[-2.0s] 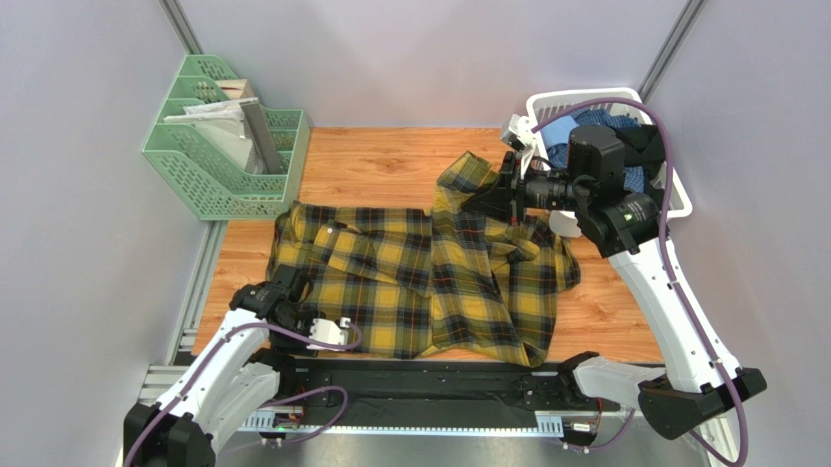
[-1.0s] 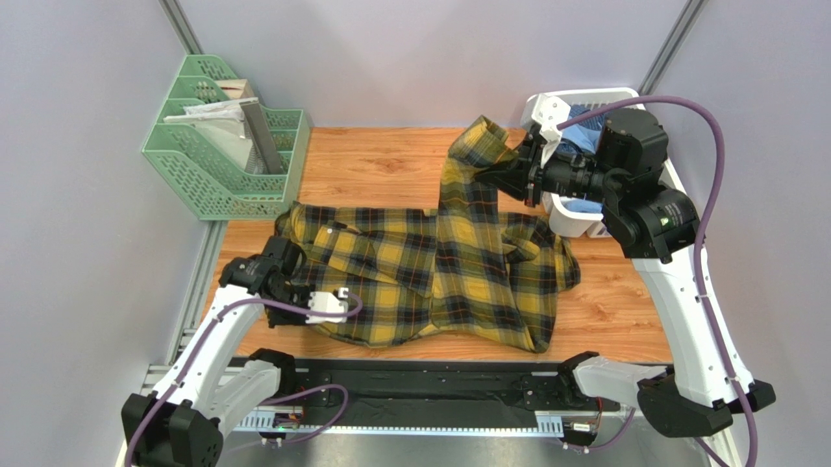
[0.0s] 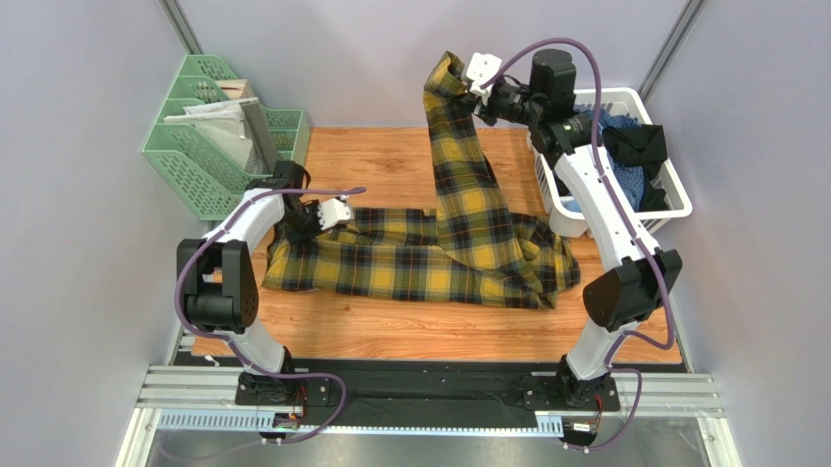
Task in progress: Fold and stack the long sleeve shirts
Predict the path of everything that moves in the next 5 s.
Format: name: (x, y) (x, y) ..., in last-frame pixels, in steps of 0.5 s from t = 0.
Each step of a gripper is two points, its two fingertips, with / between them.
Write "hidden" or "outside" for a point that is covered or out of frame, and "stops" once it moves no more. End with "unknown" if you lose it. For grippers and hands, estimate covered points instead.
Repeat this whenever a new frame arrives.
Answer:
yellow plaid shirt: (436, 230) (430, 231) (425, 236) (422, 242) (415, 250) (414, 255) stops
left gripper: (295, 240)/(305, 241) (295, 240)/(305, 241) (296, 244)/(308, 244) (297, 205)/(318, 191) (294, 212)/(317, 196) (284, 233)/(308, 220) (293, 241)/(315, 232) (317, 240)/(337, 235) (311, 255)/(330, 255) (298, 255)/(324, 250) (304, 261)/(322, 258)
right gripper: (461, 95)/(464, 102) (430, 104)/(433, 111) (408, 122)/(411, 129) (399, 148)/(402, 156) (367, 191)/(375, 200) (355, 230)/(376, 243) (414, 235)/(435, 243) (469, 239)/(486, 240) (500, 245)/(516, 243) (508, 251)/(524, 246) (510, 252)/(525, 246)

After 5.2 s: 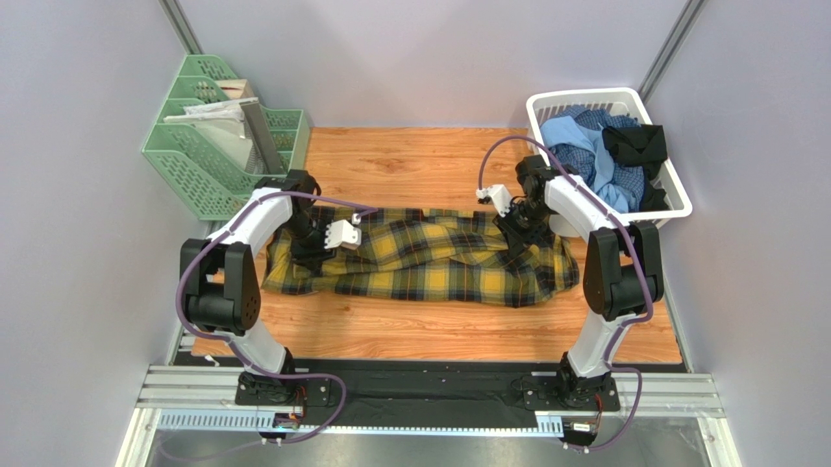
yellow plaid shirt: (419, 256) (419, 256) (419, 256) (419, 256) (418, 256) (416, 260) (418, 261) (417, 263) (414, 266) (411, 267) (392, 263)
left gripper: (308, 269)/(319, 269) (300, 234)/(313, 235) (296, 258)/(309, 260) (289, 241)/(309, 240) (294, 273)/(319, 267) (280, 288)/(297, 283) (269, 301)/(284, 293) (264, 302)/(276, 291) (251, 269)/(271, 260) (286, 265)/(301, 258) (283, 270)/(295, 264)
right gripper: (510, 252)/(526, 246) (523, 241)/(536, 240) (530, 240)/(543, 239) (538, 257)/(557, 251) (546, 298)/(563, 289) (553, 305)/(569, 297) (557, 304)/(571, 295) (559, 307)/(573, 298) (558, 297)/(575, 288) (547, 294)/(563, 288) (519, 263)/(534, 258)

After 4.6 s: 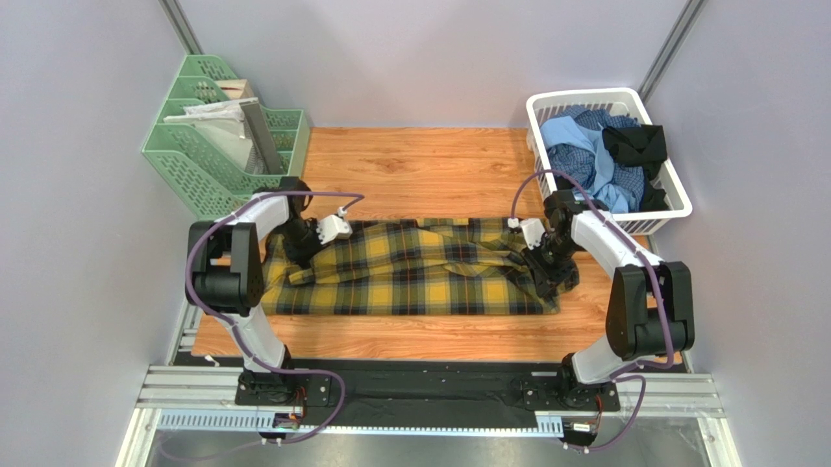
yellow plaid shirt: (410, 267) (384, 262) (378, 250) (386, 245) (414, 250) (432, 254) (433, 256) (435, 262) (428, 251) stops
left gripper: (300, 266)/(312, 261) (276, 272)/(289, 265) (291, 283)/(306, 277) (324, 295)/(340, 291) (369, 303)/(385, 297) (391, 302)/(406, 294) (391, 301)/(405, 295) (399, 312)/(413, 308) (390, 298)/(403, 293) (360, 281)/(389, 271) (336, 317)/(369, 305)
right gripper: (543, 294)/(558, 289) (510, 250)/(524, 245) (498, 206)/(513, 201) (491, 199)/(508, 191) (486, 213)/(504, 206) (478, 215)/(495, 209) (471, 219)/(487, 211) (467, 219)/(480, 211) (462, 207)/(474, 200) (461, 184)/(479, 187) (474, 256)/(502, 267)

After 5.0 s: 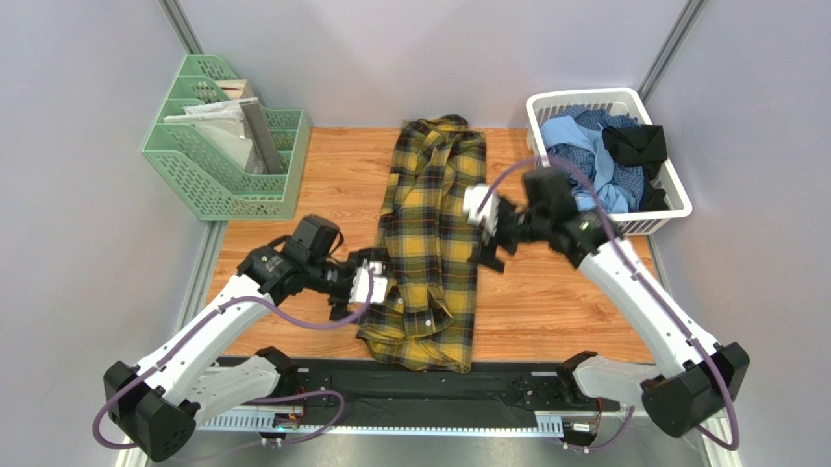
yellow plaid shirt: (427, 248) (428, 246) (430, 249) (425, 255) (423, 245) (424, 219) (423, 208) stops
left gripper: (335, 318)/(369, 306) (350, 356)/(379, 319) (365, 352)/(380, 334) (364, 356)/(375, 345) (366, 332)/(376, 324) (374, 264)/(384, 258) (377, 216)/(390, 214) (342, 206)/(364, 198) (363, 228)/(384, 220) (382, 224)/(403, 220) (398, 220)/(418, 219)
right gripper: (474, 258)/(503, 270) (456, 330)/(470, 358) (462, 350)/(471, 364) (467, 354)/(474, 365) (466, 331)/(472, 341) (460, 267)/(467, 275) (459, 221)/(470, 226) (478, 196)/(497, 208) (444, 234)/(463, 237) (433, 226)/(451, 226) (427, 218)/(445, 215)

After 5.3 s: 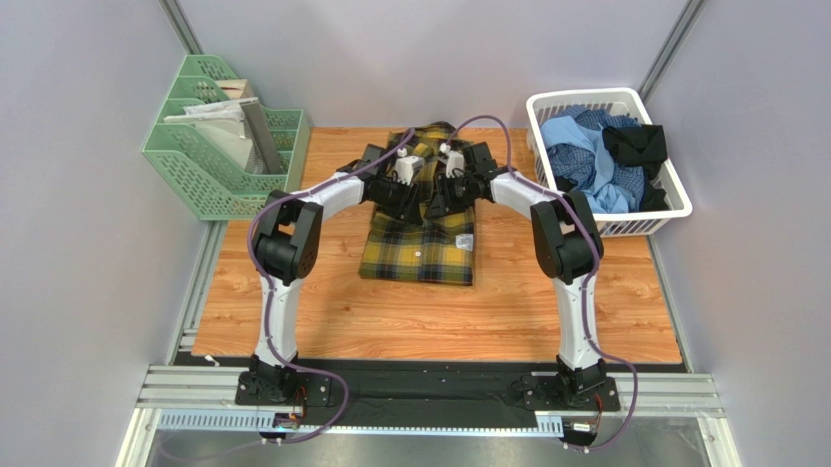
yellow plaid shirt: (423, 208) (423, 208) (423, 208) (423, 209) (423, 210) (422, 221) (422, 232) stops
left gripper: (404, 222)/(423, 221) (385, 253)/(413, 249) (376, 272)/(405, 265) (375, 257)/(405, 249) (380, 231)/(410, 220) (378, 252)/(408, 239) (380, 239)/(408, 230) (371, 247)/(397, 236) (368, 248)/(392, 238) (385, 279)/(402, 272) (412, 320)/(418, 312)
right gripper: (427, 218)/(445, 214) (418, 239)/(446, 243) (411, 265)/(439, 275) (418, 248)/(445, 259) (428, 214)/(453, 224) (431, 230)/(454, 242) (430, 231)/(453, 241) (432, 233)/(456, 244) (402, 235)/(425, 240) (408, 239)/(426, 242) (415, 236)/(429, 237)

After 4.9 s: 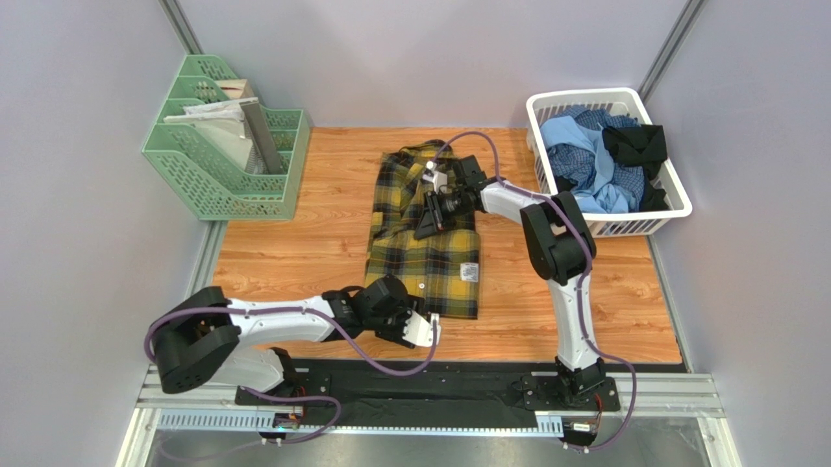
yellow plaid shirt: (422, 232) (426, 240) (425, 273) (422, 267) (420, 267) (418, 268) (417, 311) (417, 313) (417, 313) (418, 305) (418, 297)
left gripper: (410, 319)/(417, 311) (423, 327)/(430, 319) (413, 350)/(422, 341) (416, 290)/(427, 283) (409, 261)/(421, 258) (400, 266)/(413, 262) (395, 312)/(408, 307) (393, 318)/(408, 312) (399, 310)/(413, 303) (403, 281)/(415, 275) (403, 262)/(414, 257)
right gripper: (414, 235)/(428, 236) (418, 248)/(434, 246) (428, 253)/(444, 249) (433, 243)/(446, 244) (430, 223)/(442, 229) (429, 216)/(441, 222) (425, 253)/(439, 256) (423, 249)/(440, 248) (420, 239)/(436, 240) stops

